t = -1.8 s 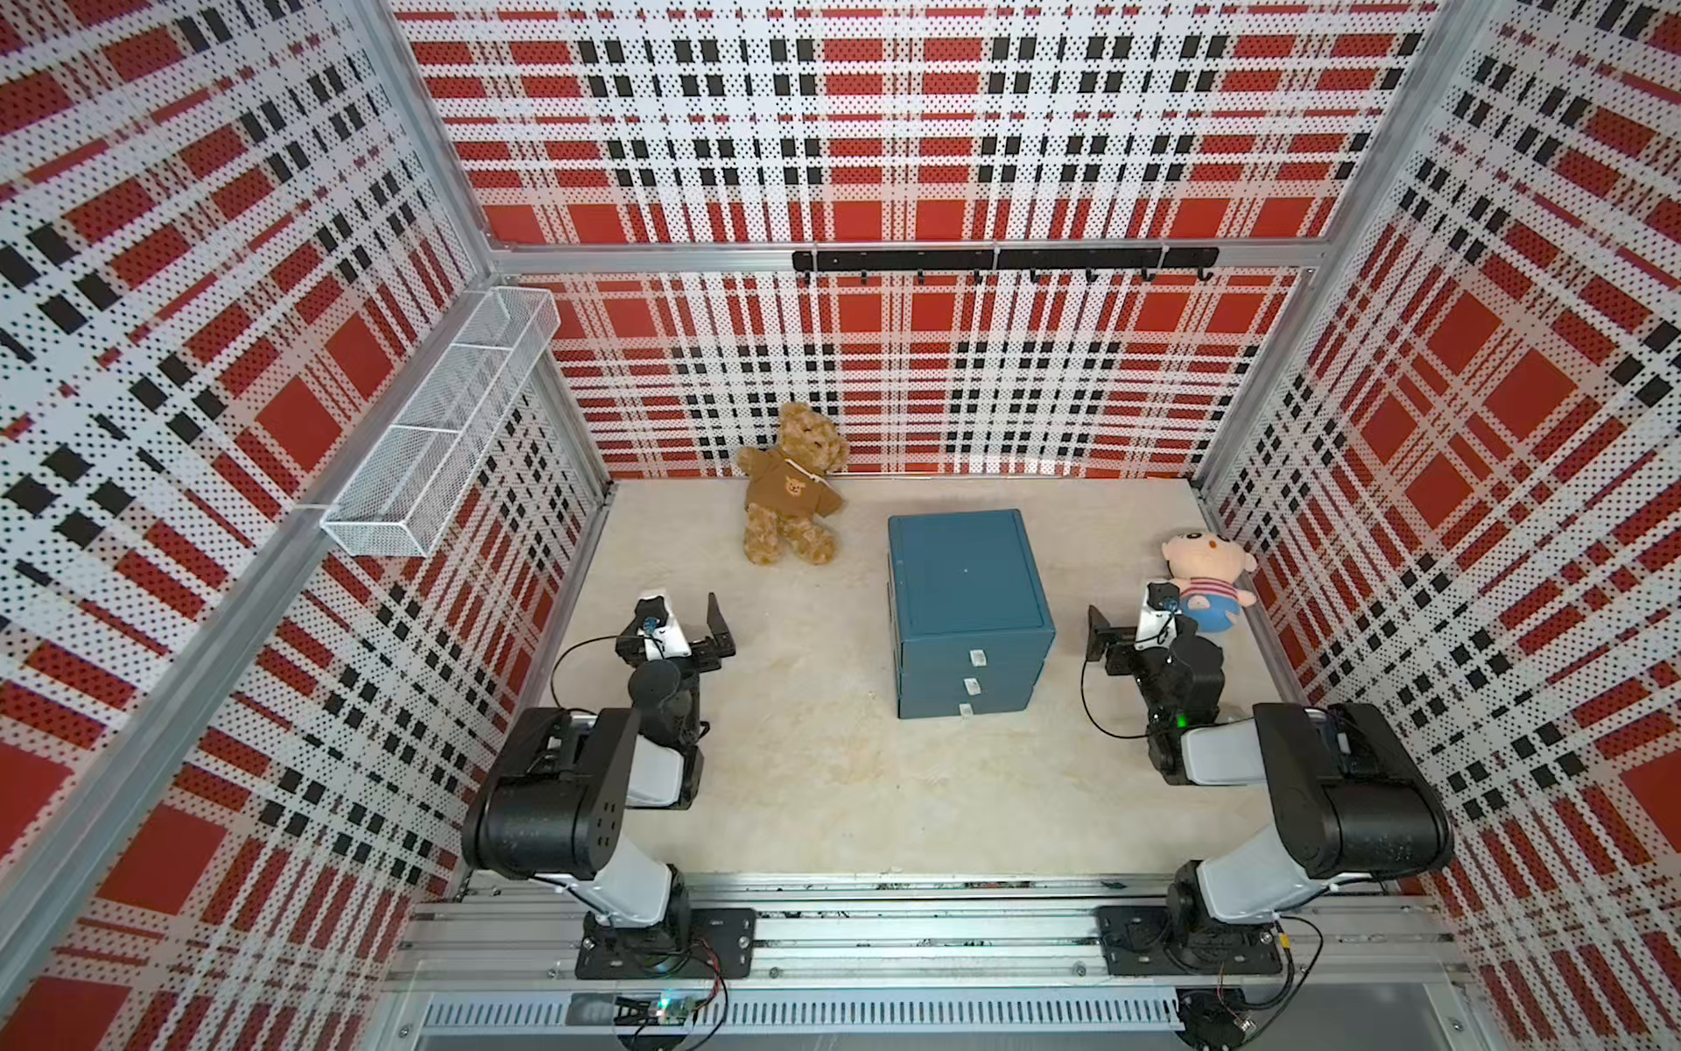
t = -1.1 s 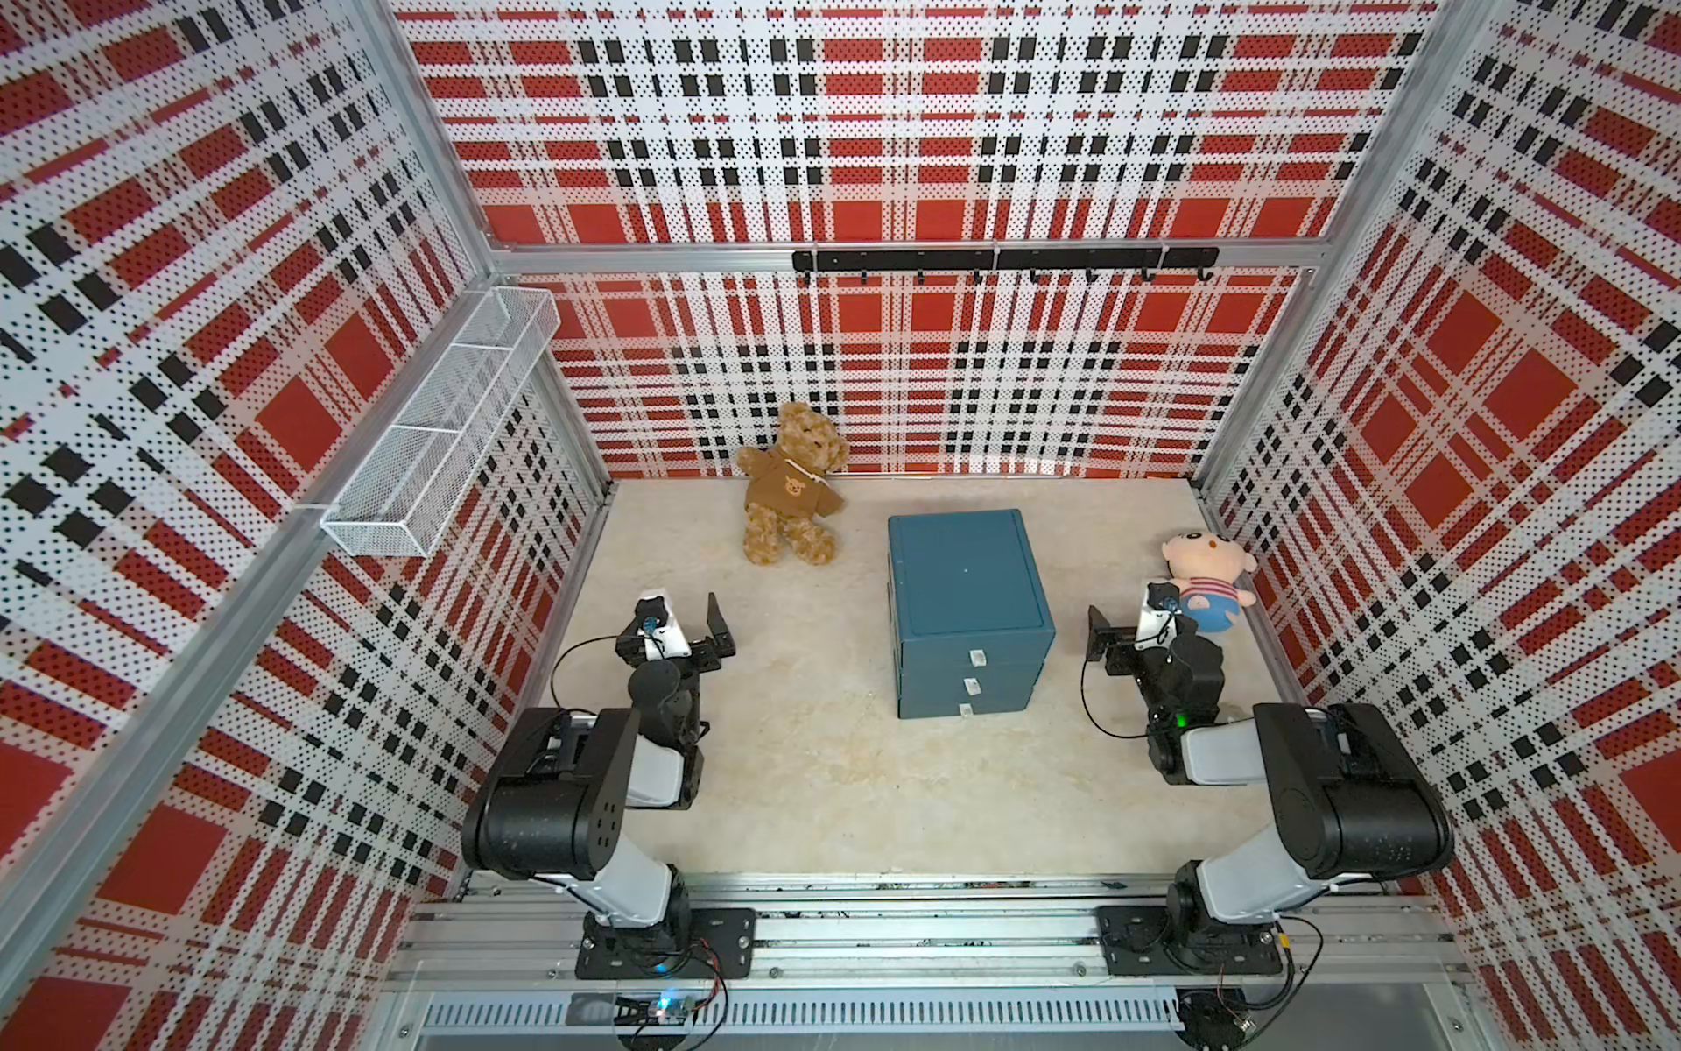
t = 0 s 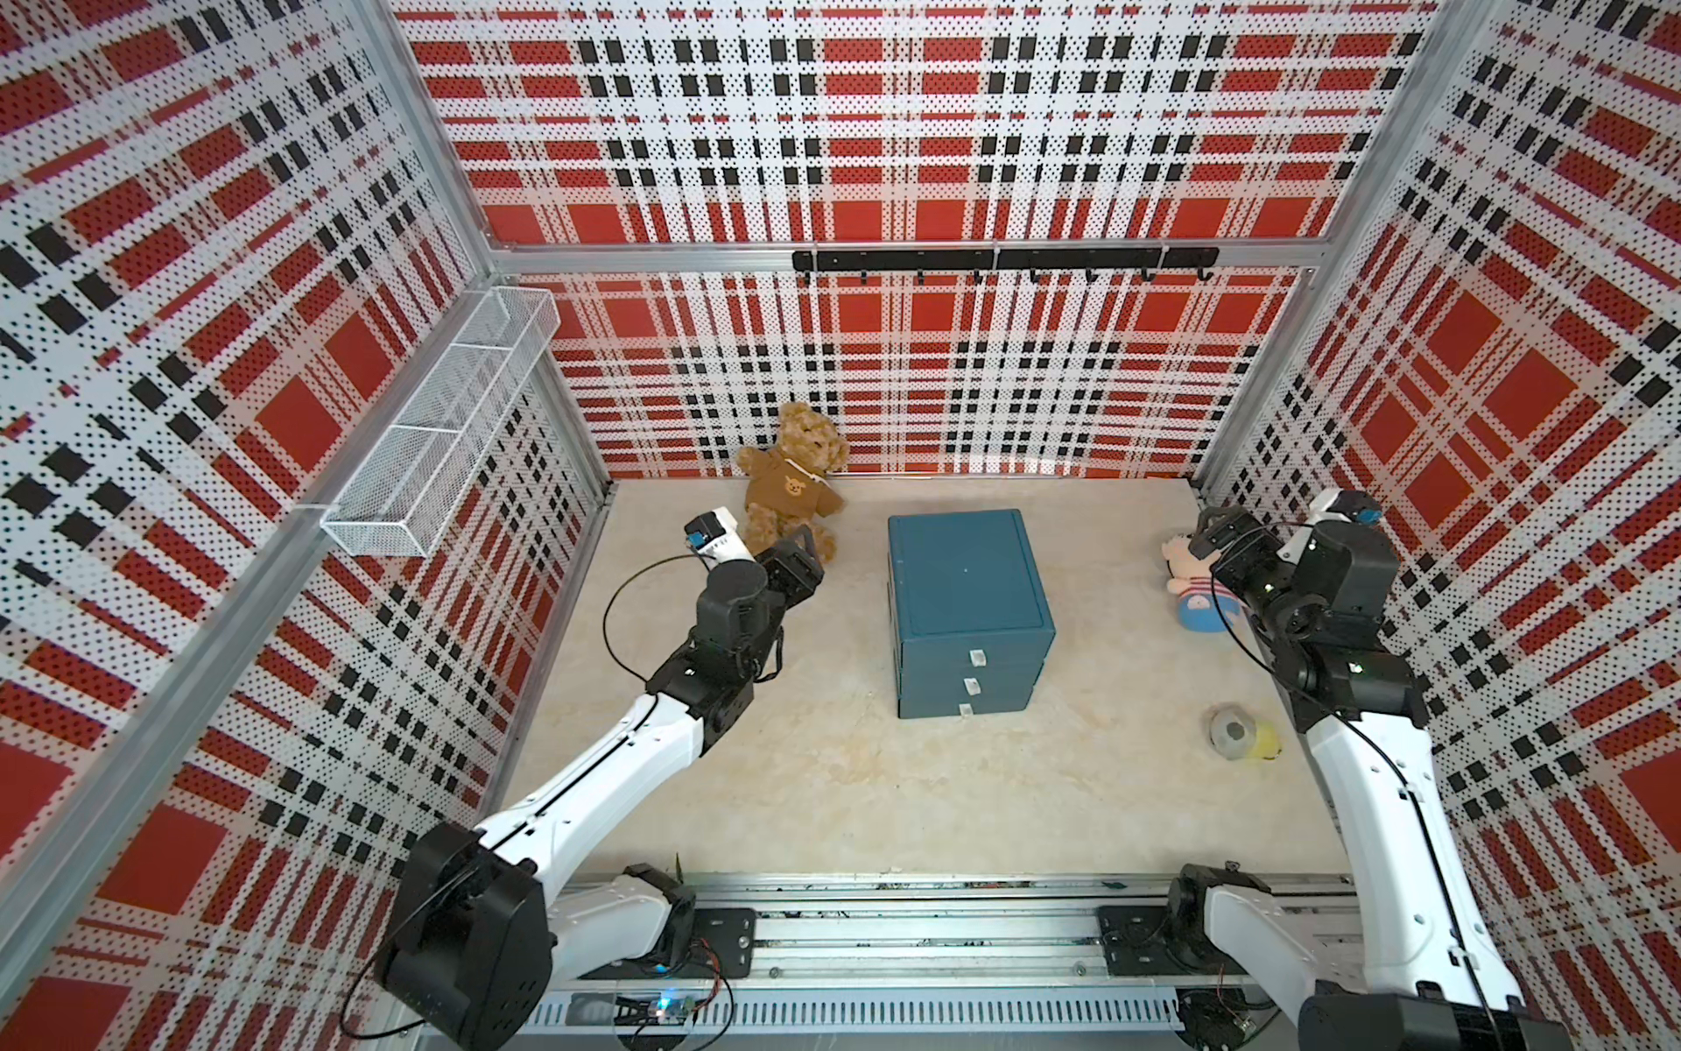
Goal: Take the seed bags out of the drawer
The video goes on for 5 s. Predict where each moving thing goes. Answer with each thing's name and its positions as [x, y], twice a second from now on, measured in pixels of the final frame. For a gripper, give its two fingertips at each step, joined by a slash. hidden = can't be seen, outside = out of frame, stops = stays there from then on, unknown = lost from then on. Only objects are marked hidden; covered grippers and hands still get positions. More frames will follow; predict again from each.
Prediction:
teal drawer cabinet: [967, 612] [967, 612] [967, 612] [967, 612] [967, 612] [967, 590] [967, 568] stops
teal drawer: [974, 649] [974, 649] [974, 649] [974, 649] [974, 649] [976, 623] [977, 596] stops
robot's left gripper: [771, 551]/[804, 529] [836, 603]/[852, 587] [899, 652]/[902, 650] [920, 683]/[921, 682] [919, 675]/[920, 674] [920, 643]/[921, 643] [934, 627]/[935, 627] [922, 666]/[923, 665] [879, 642]/[883, 637] [848, 649]/[854, 642] [843, 646]/[848, 640]
robot's right gripper: [1207, 513]/[1260, 560] [1100, 556]/[1121, 585] [1021, 647]/[1031, 659] [1036, 705]/[1041, 710] [1025, 677]/[1030, 681] [1029, 655]/[1035, 660] [1011, 621]/[1017, 625] [1028, 637]/[1041, 656] [1000, 618]/[1010, 644] [982, 603]/[989, 622] [975, 603]/[980, 618]

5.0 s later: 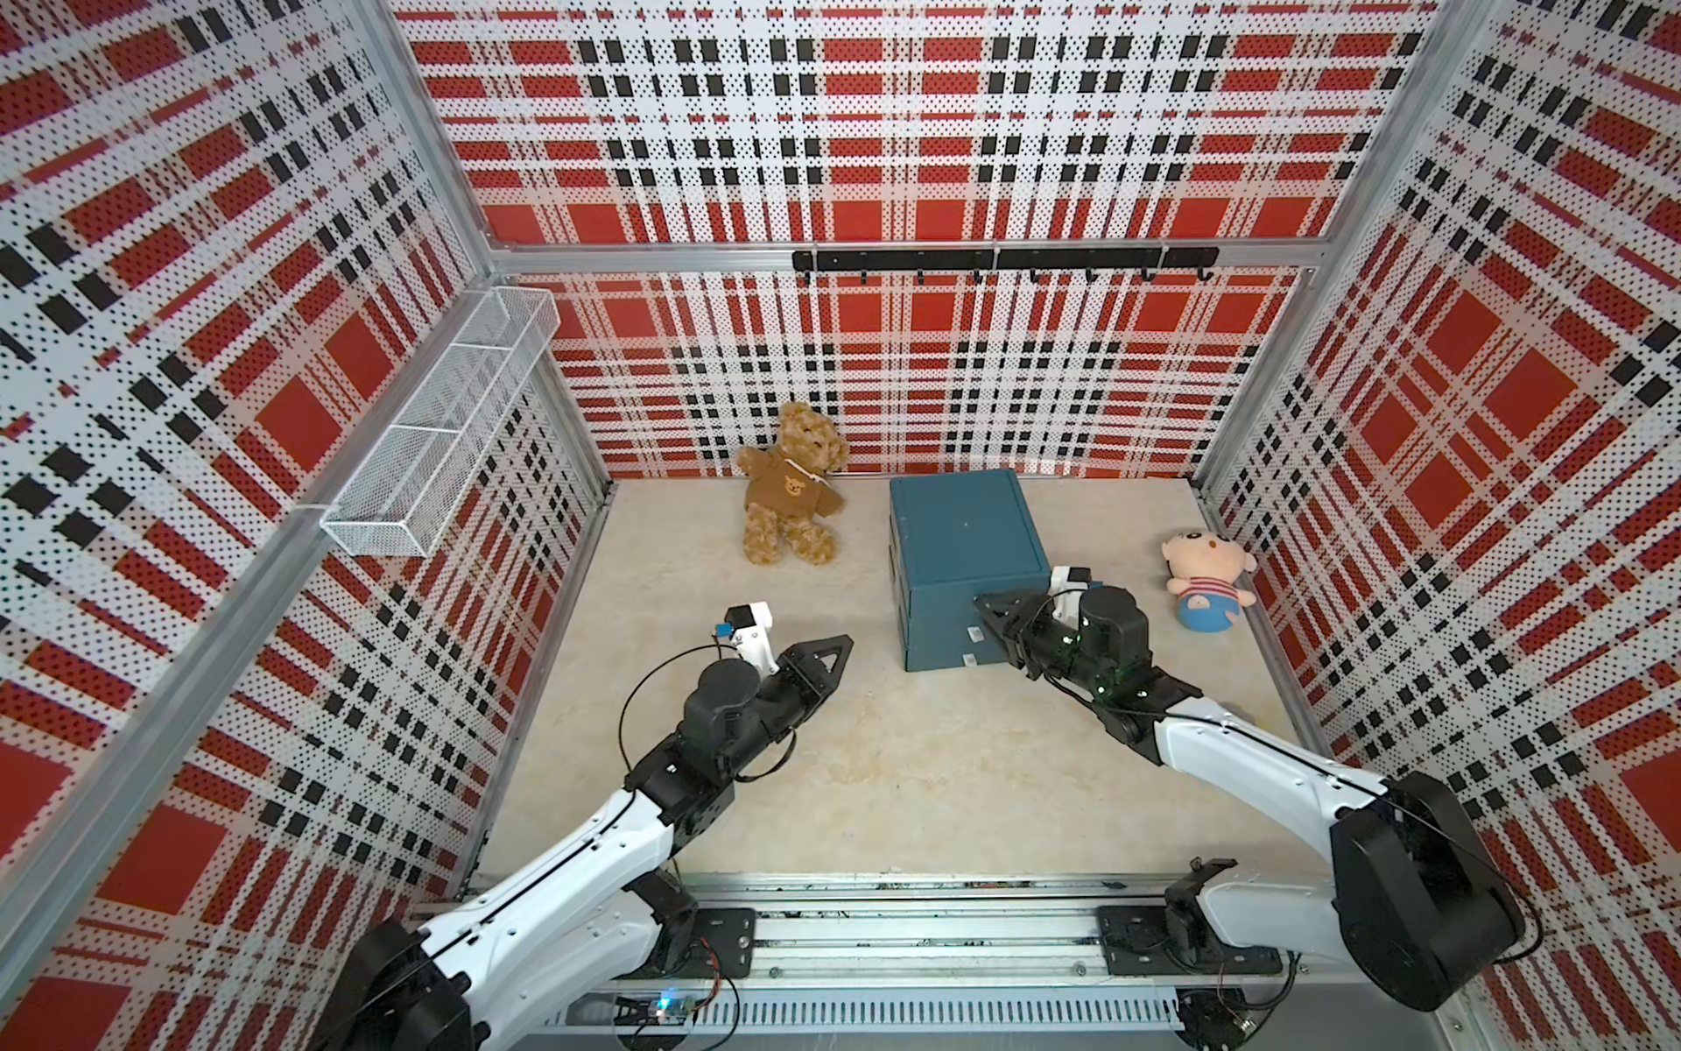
teal drawer: [977, 596] [988, 609] [1000, 621] [1009, 632] [1013, 638] stops
robot's left gripper: [843, 646]/[848, 640] [837, 649]/[842, 642] [842, 652]/[847, 645] [851, 652]/[856, 645] [859, 653]/[864, 646] [863, 653]/[868, 646] [867, 639]/[873, 632] [889, 575]/[898, 569] [879, 573]/[891, 568] [851, 584]/[861, 577] [838, 582]/[847, 575]
robot's right gripper: [975, 603]/[980, 618] [975, 604]/[976, 606] [995, 634]/[995, 636] [1020, 677]/[1020, 679] [1032, 699]/[1033, 701] [1030, 701]/[1037, 727] [1062, 714]/[1078, 745] [1091, 613]/[1132, 638] [1007, 601]/[1053, 601] [987, 637]/[1040, 625] [981, 645]/[1030, 630]

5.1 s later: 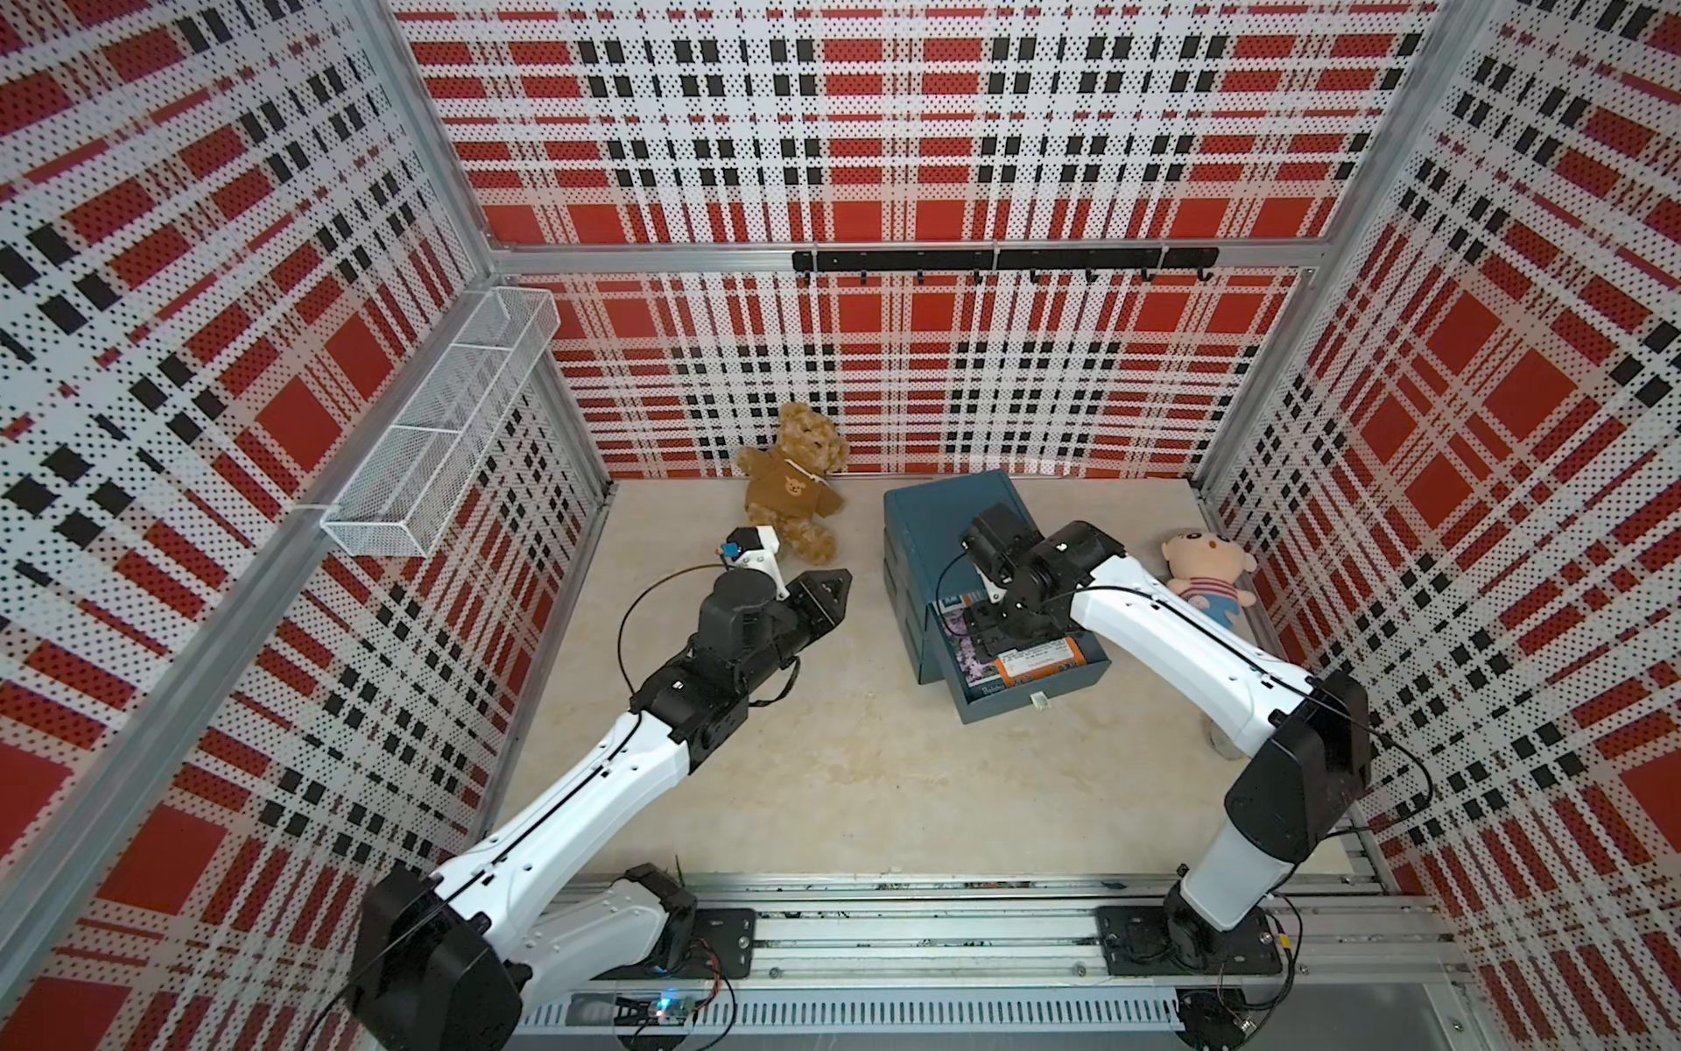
robot's left gripper: [836, 581]/[845, 574] [882, 509]/[895, 500] [902, 547]/[921, 540] [908, 543]/[919, 539] [915, 539]/[922, 537] [920, 538]/[928, 536] stops
robot's right gripper: [981, 645]/[1029, 630] [978, 643]/[1027, 629] [978, 642]/[1027, 629] [980, 641]/[1014, 632] [995, 635]/[997, 635] [1012, 631]/[1014, 631] [1008, 621]/[1011, 621] [999, 608]/[1020, 606] [984, 641]/[1056, 629] [990, 634]/[1061, 623] [998, 632]/[1042, 628]

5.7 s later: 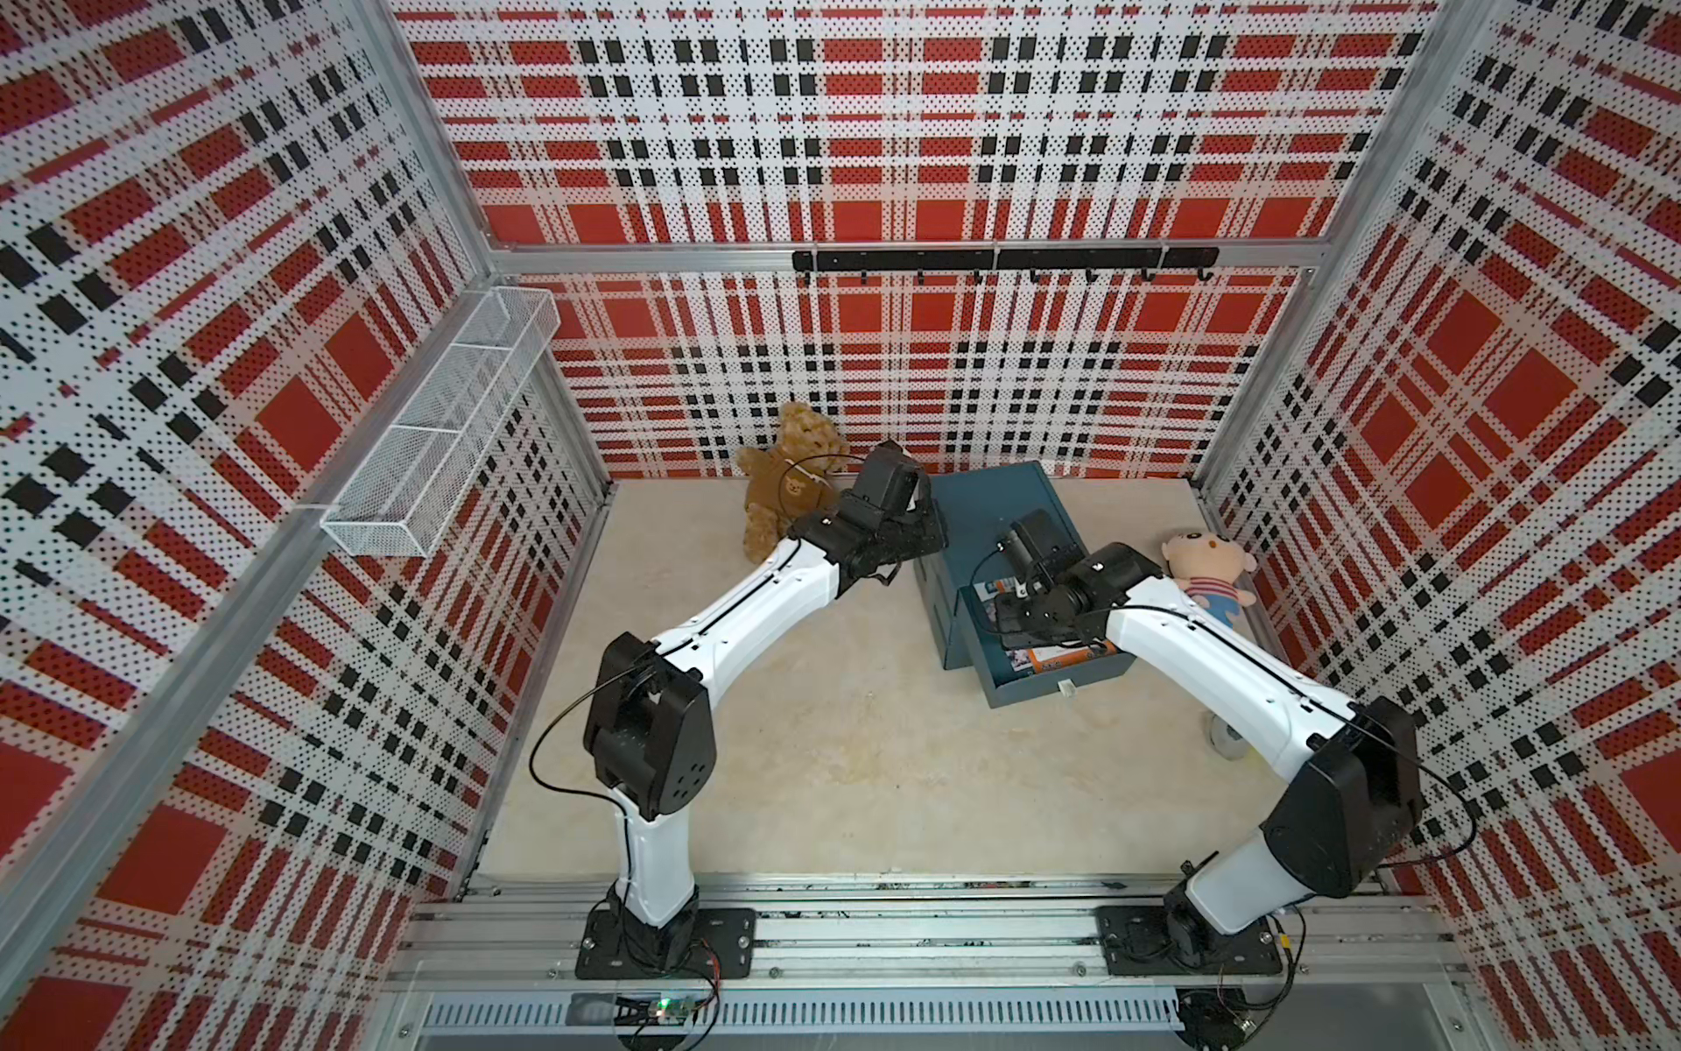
orange seed bag: [1043, 623] [1037, 624] [1031, 625] [1026, 624] [1024, 622] [1024, 621] [1021, 620] [1007, 616] stops
robot's right gripper: [1022, 627]/[1024, 627] [1032, 597]/[1034, 597] [1001, 580]/[1002, 580] [1014, 602]/[1037, 602] [1009, 620]/[1078, 623] [1006, 625]/[1075, 625] [1021, 621]/[1052, 621] [1032, 620]/[1033, 620] [1026, 582]/[1027, 583] [1029, 579]/[1039, 584] [1017, 609]/[1055, 623]

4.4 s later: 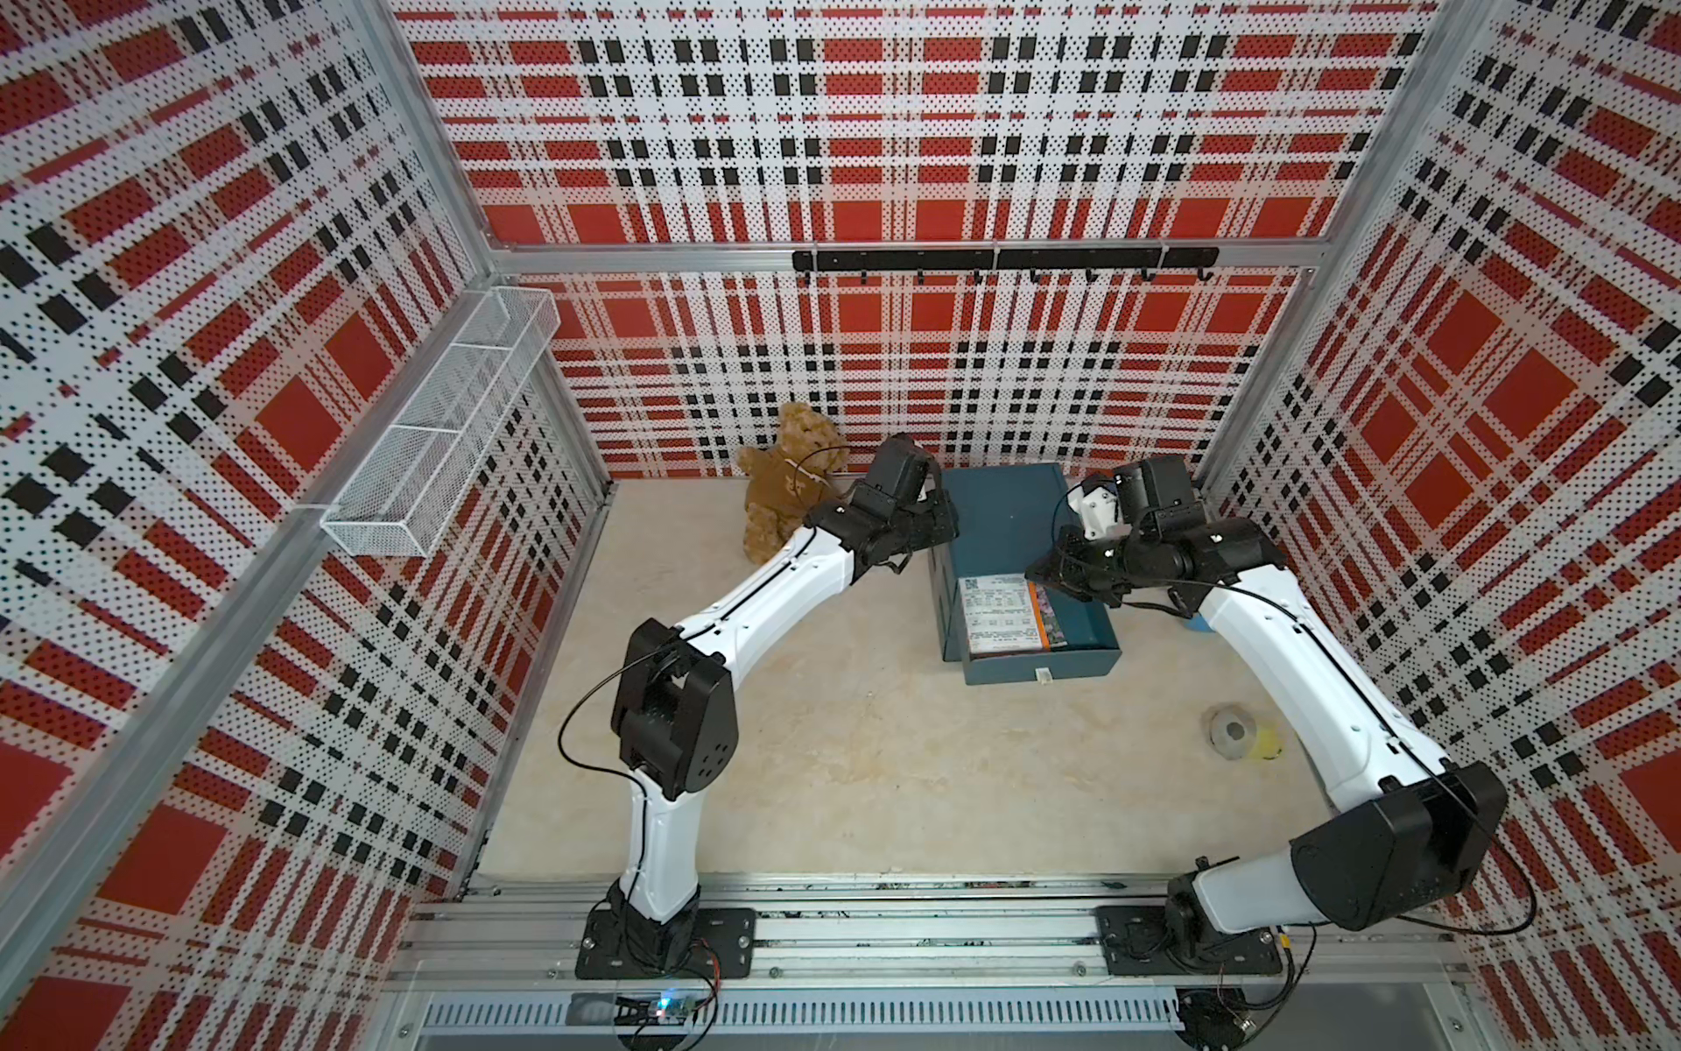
orange seed bag: [1003, 612] [1006, 612] [1005, 611] [1003, 610] [1006, 606] [1014, 596] [1027, 578] [1017, 533] [938, 525] [849, 581] [861, 630]
robot's left gripper: [944, 524]/[958, 520] [949, 523]/[962, 519] [951, 524]/[964, 520] [951, 523]/[964, 519] [952, 522]/[966, 518] [958, 519]/[972, 515] [961, 517]/[975, 512] [952, 516]/[966, 511] [854, 515]/[869, 506] [696, 560]/[708, 546] [699, 586]/[711, 571]
robot's right gripper: [1028, 575]/[1030, 575] [1020, 608]/[1055, 621] [1005, 601]/[1039, 616] [1008, 597]/[1015, 602] [1022, 592]/[1023, 593] [1042, 567]/[1043, 569] [1058, 554]/[1059, 555] [1052, 529]/[1052, 530] [975, 513]/[976, 513] [845, 559]/[847, 560] [866, 602]/[867, 601]

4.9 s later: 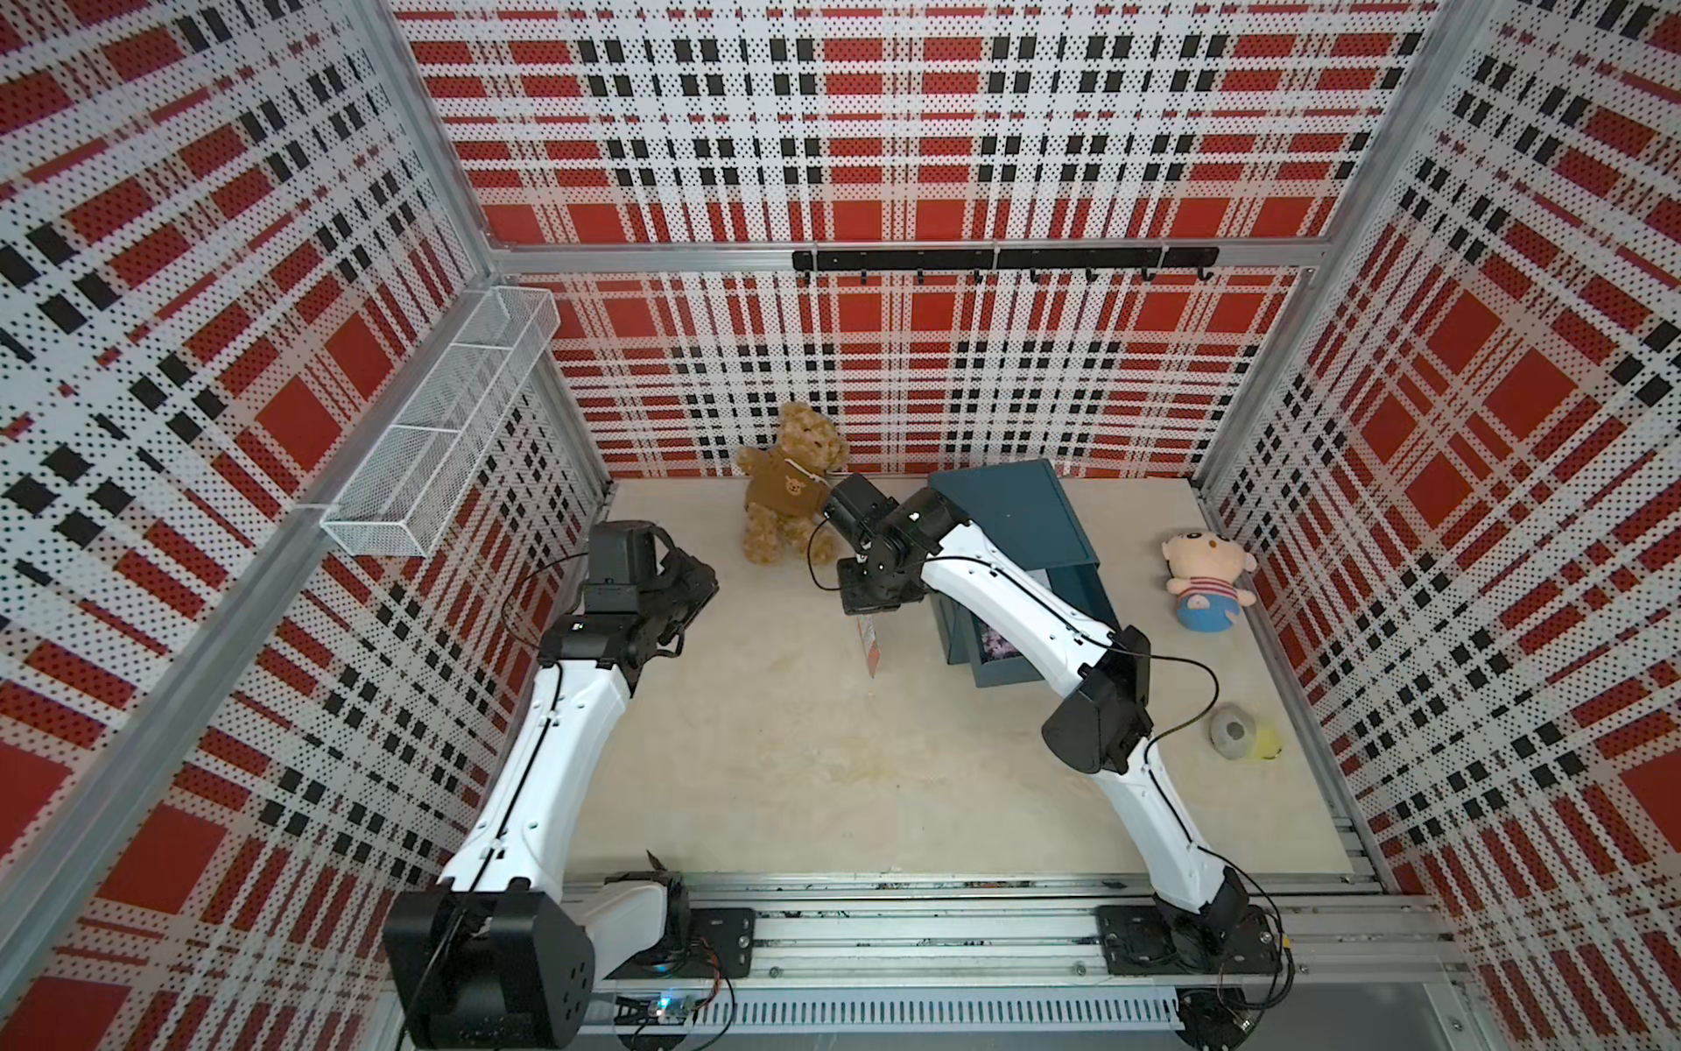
orange seed bag: [864, 625] [847, 648] [814, 673] [796, 683] stops
robot's left gripper: [698, 586]/[710, 571] [702, 586]/[714, 571] [709, 586]/[721, 572] [769, 527]/[783, 514] [920, 518]/[938, 509] [941, 532]/[960, 524] stops
robot's right gripper: [866, 603]/[867, 602] [844, 631]/[846, 630] [778, 641]/[811, 637] [816, 557]/[851, 558] [1024, 533]/[1064, 542] [1048, 614]/[1094, 622] [1031, 617]/[1082, 625] [1020, 606]/[1068, 614] [1026, 604]/[1029, 605] [1006, 590]/[1007, 590] [1018, 580]/[1056, 594]

